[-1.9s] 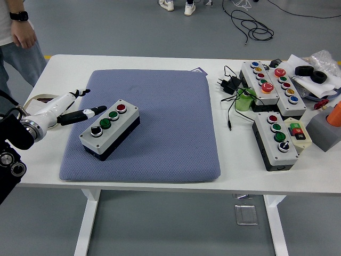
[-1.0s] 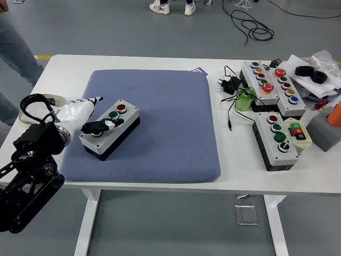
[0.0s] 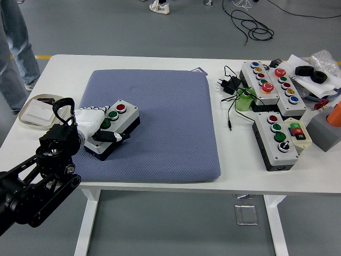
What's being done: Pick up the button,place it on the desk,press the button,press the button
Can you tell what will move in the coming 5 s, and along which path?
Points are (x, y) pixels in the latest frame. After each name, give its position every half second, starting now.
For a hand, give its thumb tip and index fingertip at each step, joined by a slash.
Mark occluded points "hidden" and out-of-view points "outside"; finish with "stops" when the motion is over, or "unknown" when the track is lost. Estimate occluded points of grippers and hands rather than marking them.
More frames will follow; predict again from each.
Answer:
grey push-button box: (110, 130) (112, 127) (123, 127) (138, 132) (138, 135) (141, 140) stops
white and black robot hand: (129, 136)/(109, 108) (122, 138)/(115, 106) (125, 141)/(132, 108) (137, 146)/(152, 113) (137, 149)/(152, 117) (139, 154)/(157, 123) (137, 156)/(155, 124) (137, 155)/(157, 117) (141, 137)/(157, 91) (157, 116)/(159, 81) (163, 124)/(157, 105)

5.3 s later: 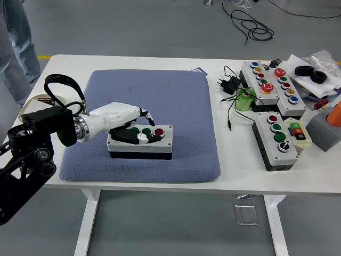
white and black robot hand: (161, 138)/(154, 125) (158, 143)/(150, 131) (156, 143)/(148, 131) (162, 141)/(155, 129) (170, 142)/(162, 129) (166, 143)/(159, 131) (154, 109)/(148, 98) (108, 57)/(108, 49) (54, 43)/(62, 45) (40, 41)/(51, 45) (40, 41)/(52, 45)

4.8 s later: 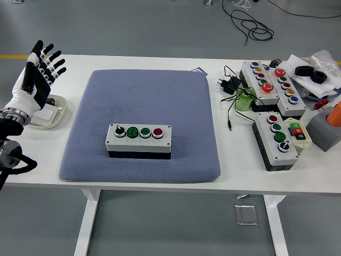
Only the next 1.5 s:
white and black robot hand: (40, 41)/(52, 45) (39, 41)/(51, 45) (44, 46)/(55, 50) (46, 50)/(58, 54)

